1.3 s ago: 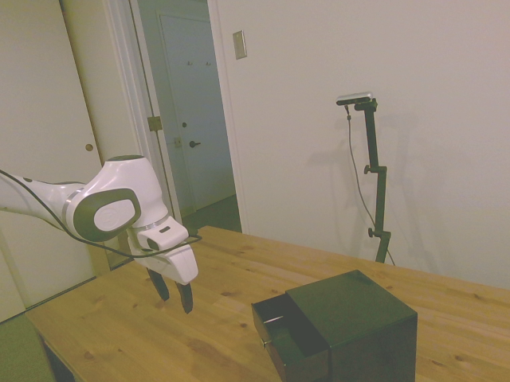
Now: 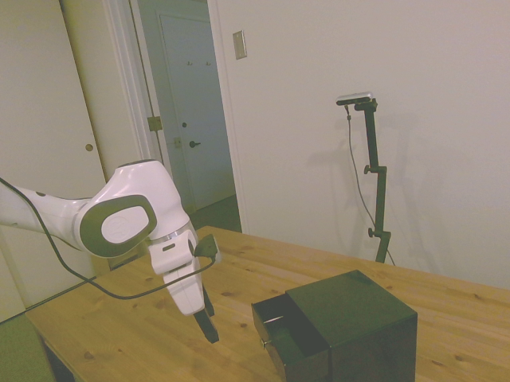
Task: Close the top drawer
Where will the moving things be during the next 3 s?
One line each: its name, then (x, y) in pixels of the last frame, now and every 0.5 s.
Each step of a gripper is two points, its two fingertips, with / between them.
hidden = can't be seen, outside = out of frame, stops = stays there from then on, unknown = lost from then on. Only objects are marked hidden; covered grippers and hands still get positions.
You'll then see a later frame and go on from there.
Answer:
dark drawer with metal knob: (308, 332) (308, 332) (308, 332) (308, 332) (321, 327) (337, 321) (347, 318)
gripper: (214, 338)/(211, 314) (221, 344)/(219, 317) (225, 346)/(224, 319) (234, 333)/(233, 318) (252, 319)/(251, 313) (273, 308)/(273, 308) (283, 304)/(283, 304)

